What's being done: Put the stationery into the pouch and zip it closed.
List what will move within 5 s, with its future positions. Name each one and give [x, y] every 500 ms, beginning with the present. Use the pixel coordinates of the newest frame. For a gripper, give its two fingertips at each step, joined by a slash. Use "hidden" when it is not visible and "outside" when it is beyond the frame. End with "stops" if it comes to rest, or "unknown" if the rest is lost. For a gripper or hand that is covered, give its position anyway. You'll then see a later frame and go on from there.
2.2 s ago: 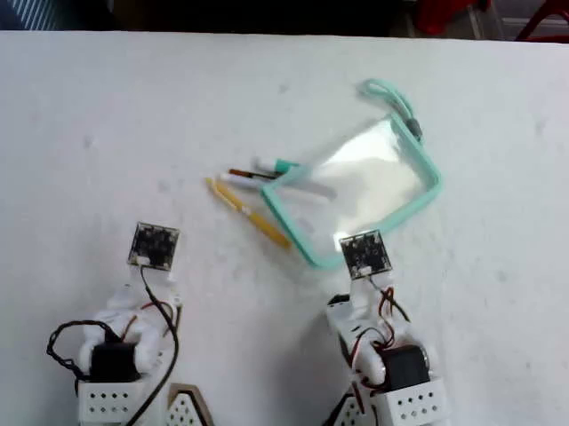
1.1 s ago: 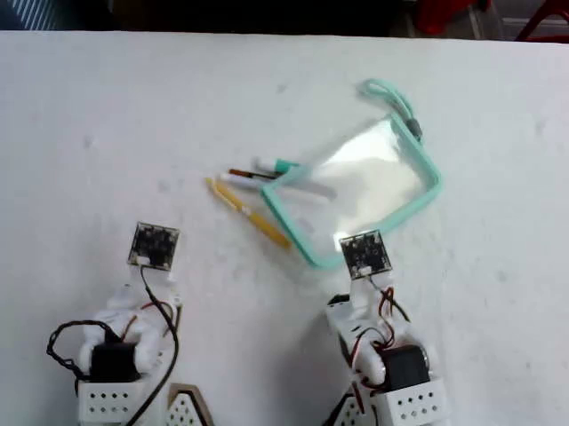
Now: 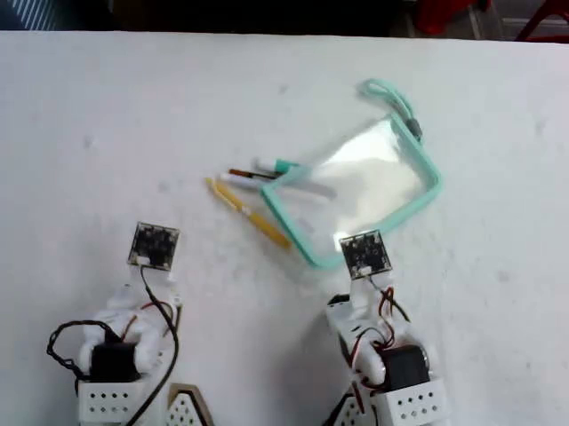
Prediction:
left gripper: [153, 296]/[159, 297] [153, 296]/[159, 297] [143, 253]/[149, 253] [133, 218]/[139, 218] [133, 207]/[142, 208] [132, 201]/[138, 201] [164, 209]/[170, 211] [189, 220]/[195, 222] [192, 223]/[198, 225] stops
right gripper: [344, 296]/[350, 295] [344, 296]/[350, 295] [344, 296]/[350, 295] [340, 292]/[347, 290] [337, 271]/[343, 269] [332, 262]/[338, 259] [334, 260]/[341, 258] [346, 256]/[352, 254] [359, 242]/[366, 239] [372, 225]/[381, 222] [385, 208]/[395, 205]

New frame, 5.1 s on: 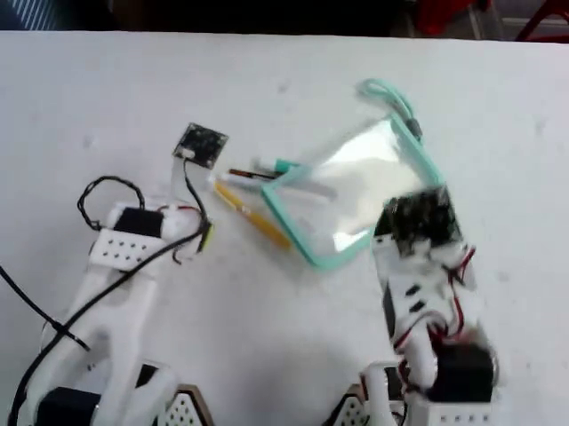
clear pouch with mint trim: [352, 190] [352, 190] [352, 190] [353, 198] [364, 237] [370, 260] [369, 258] [368, 256] [371, 254] [358, 242] [348, 241]
left gripper: [188, 225]/[194, 227] [185, 220]/[191, 221] [183, 211]/[189, 213] [180, 198]/[187, 199] [180, 198]/[187, 199] [180, 198]/[187, 199] [180, 198]/[187, 199] [180, 198]/[187, 199] [180, 198]/[187, 199] [180, 198]/[187, 200] [180, 203]/[211, 216]
right gripper: [388, 204]/[398, 201] [402, 163]/[419, 163] [413, 132]/[434, 135] [405, 142]/[424, 149] [392, 144]/[410, 149] [383, 145]/[399, 148] [380, 145]/[393, 148] [376, 144]/[386, 148] [378, 129]/[386, 133] [352, 105]/[361, 106] [331, 107]/[341, 106]

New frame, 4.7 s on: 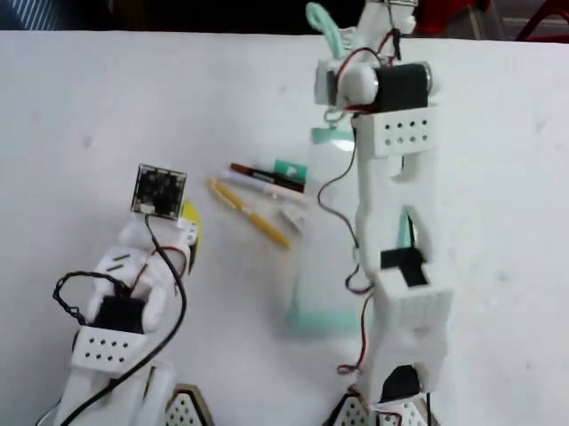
clear pouch with mint trim: [349, 235] [348, 245] [349, 251] [333, 252] [321, 261] [313, 272] [303, 282] [295, 292] [297, 299] [298, 306] [286, 286]
left gripper: [180, 199]/[188, 201] [179, 205]/[227, 226] [226, 222]/[285, 262] [255, 229]/[311, 271] [246, 225]/[303, 268] [242, 224]/[296, 274] [258, 233]/[304, 289] [271, 244]/[311, 305] [272, 264]/[311, 324] [274, 284]/[311, 343] [267, 267]/[290, 300]
right gripper: [336, 96]/[346, 96] [327, 114]/[338, 113] [326, 120]/[337, 117] [302, 146]/[316, 142] [286, 180]/[303, 172] [269, 212]/[287, 200] [247, 241]/[266, 226] [231, 262]/[249, 245] [237, 252]/[256, 236] [243, 242]/[262, 227] [247, 223]/[266, 209]

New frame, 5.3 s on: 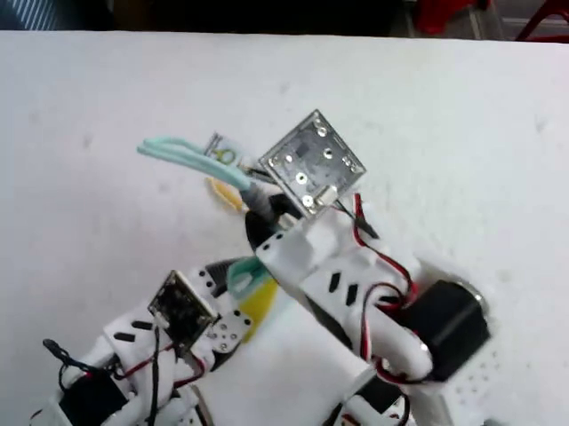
clear pouch with mint trim: [278, 274] [257, 252] [235, 231] [225, 219] [226, 219] [221, 218] [220, 220] [216, 217] [211, 211] [206, 205] [206, 203]
left gripper: [262, 257]/[277, 274] [236, 241]/[249, 254] [209, 225]/[221, 233] [195, 219]/[214, 230] [199, 220]/[226, 236] [200, 212]/[223, 230] [198, 210]/[234, 241] [188, 207]/[204, 220] [190, 214]/[201, 222] [190, 220]/[199, 225] [191, 220]/[200, 224]
right gripper: [250, 211]/[268, 198] [226, 195]/[244, 181] [201, 178]/[220, 164] [181, 159]/[199, 145] [171, 146]/[190, 132] [169, 154]/[188, 140] [167, 170]/[186, 156] [172, 181]/[191, 167] [176, 163]/[194, 151] [188, 131]/[205, 122] [213, 104]/[231, 97]

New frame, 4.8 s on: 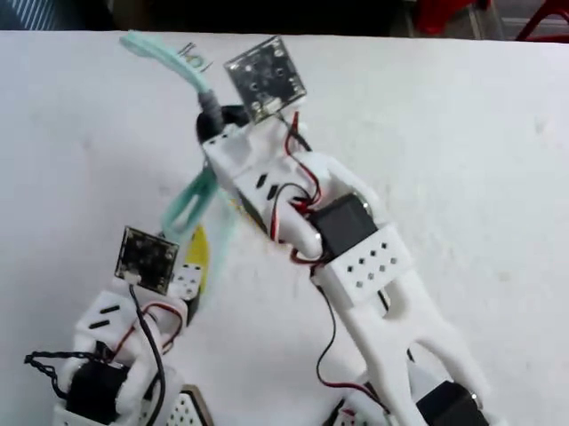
clear pouch with mint trim: [205, 203] [206, 201] [207, 201] [206, 201] [206, 201] [209, 201] [210, 198] [167, 193] [101, 191] [78, 193] [100, 182]
left gripper: [191, 220]/[200, 225] [191, 220]/[200, 224] [191, 220]/[200, 224] [191, 220]/[200, 224] [192, 220]/[201, 224] [194, 220]/[208, 227] [191, 214]/[219, 226] [146, 208]/[167, 211] [80, 209]/[96, 208] [60, 213]/[75, 210] [82, 204]/[97, 200]
right gripper: [201, 114]/[219, 106] [231, 89]/[249, 83] [236, 89]/[253, 84] [231, 82]/[250, 77] [234, 79]/[263, 73] [244, 81]/[294, 72] [269, 119]/[333, 105] [281, 179]/[321, 162] [253, 200]/[279, 183] [238, 211]/[253, 198] [241, 209]/[252, 199]

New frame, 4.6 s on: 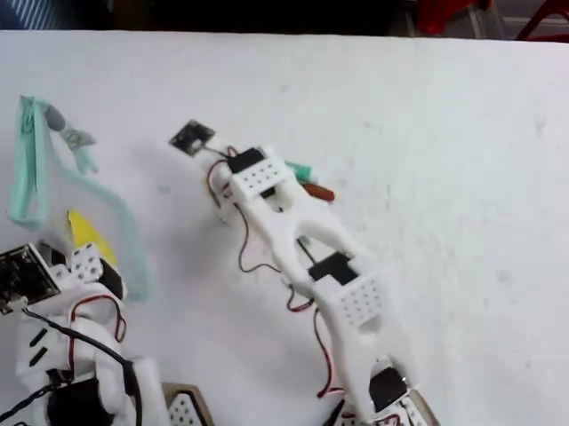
clear pouch with mint trim: [73, 193] [107, 179] [141, 165] [188, 169] [219, 182] [229, 192] [230, 199] stops
yellow pen: [249, 213] [254, 210] [259, 207] [275, 204] [280, 190] [285, 152] [294, 103] [232, 95] [204, 110] [204, 150] [203, 187]
left gripper: [56, 214]/[70, 210] [88, 201]/[104, 198] [121, 188]/[137, 185] [167, 191]/[184, 191] [195, 198]/[214, 201] [206, 206]/[230, 214] [209, 216]/[240, 230] [209, 216]/[241, 230] [208, 216]/[239, 230] [203, 213]/[240, 229] [199, 210]/[240, 229]
right gripper: [235, 213]/[248, 201] [242, 208]/[253, 199] [249, 203]/[258, 197] [262, 196]/[272, 190] [269, 188]/[281, 180] [275, 151]/[292, 143] [280, 97]/[305, 90] [217, 83]/[239, 75] [189, 100]/[209, 93] [190, 143]/[210, 134] [189, 182]/[210, 171]

